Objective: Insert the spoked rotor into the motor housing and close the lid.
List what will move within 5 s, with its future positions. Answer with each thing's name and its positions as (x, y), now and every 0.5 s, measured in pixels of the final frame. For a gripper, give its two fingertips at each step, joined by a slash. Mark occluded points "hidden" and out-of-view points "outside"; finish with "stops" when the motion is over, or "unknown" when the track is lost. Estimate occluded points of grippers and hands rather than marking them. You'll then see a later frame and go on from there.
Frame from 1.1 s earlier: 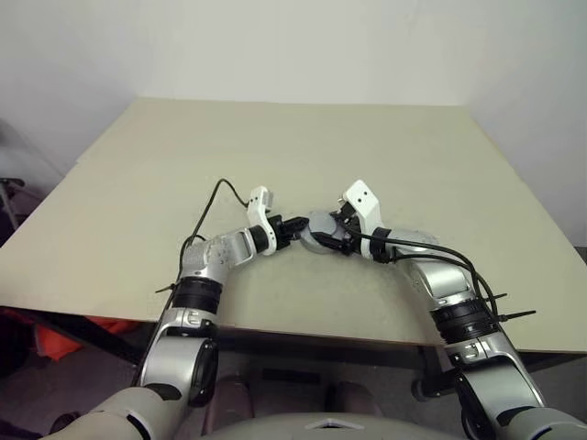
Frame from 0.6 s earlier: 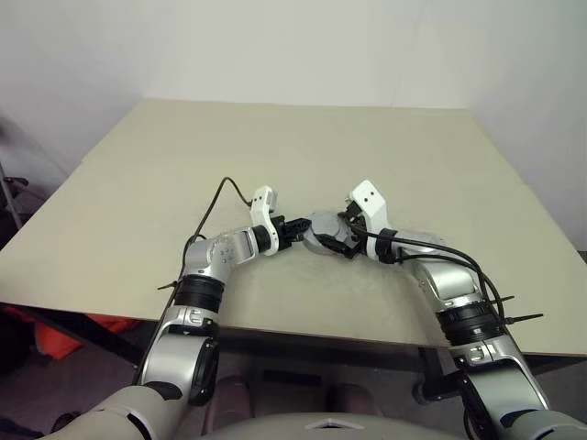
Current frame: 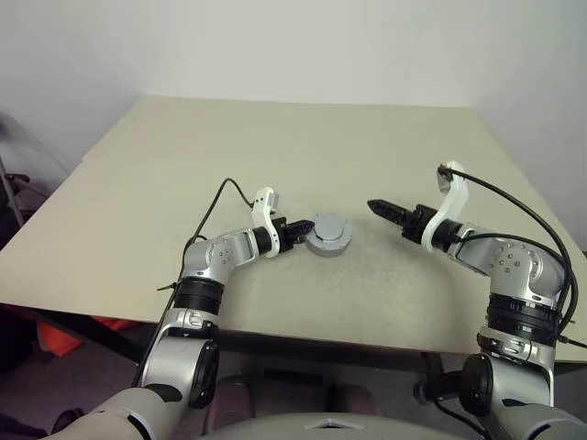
round gray motor housing with lid: (327, 235) (324, 234) (321, 232) (320, 230) (330, 200) (325, 177) (307, 185) (300, 190) (300, 194) (243, 192) (215, 197)
left gripper: (315, 223)/(307, 236) (309, 222)/(303, 234) (303, 221)/(298, 233) (299, 224)/(295, 233) (280, 202)/(276, 211) (271, 179)/(268, 193) (285, 172)/(284, 198) (293, 172)/(291, 201) (293, 180)/(290, 203) (235, 179)/(235, 197) (208, 182)/(209, 200)
right gripper: (368, 203)/(376, 211) (342, 209)/(350, 222) (317, 216)/(324, 233) (309, 221)/(314, 237) (322, 192)/(326, 208) (317, 167)/(321, 185) (299, 177)/(304, 195) (295, 176)/(301, 197) (304, 167)/(310, 192) (318, 166)/(330, 190) (318, 171)/(331, 193)

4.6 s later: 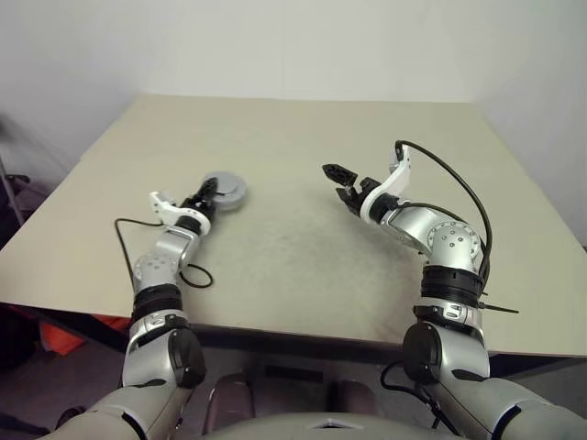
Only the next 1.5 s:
round gray motor housing with lid: (224, 191) (213, 199) (210, 200) (217, 198)
left gripper: (216, 178)/(216, 195) (206, 182)/(207, 201) (218, 166)/(209, 181) (248, 150)/(223, 154)
right gripper: (322, 167)/(336, 190) (317, 172)/(330, 194) (328, 180)/(349, 188) (347, 190)/(374, 181)

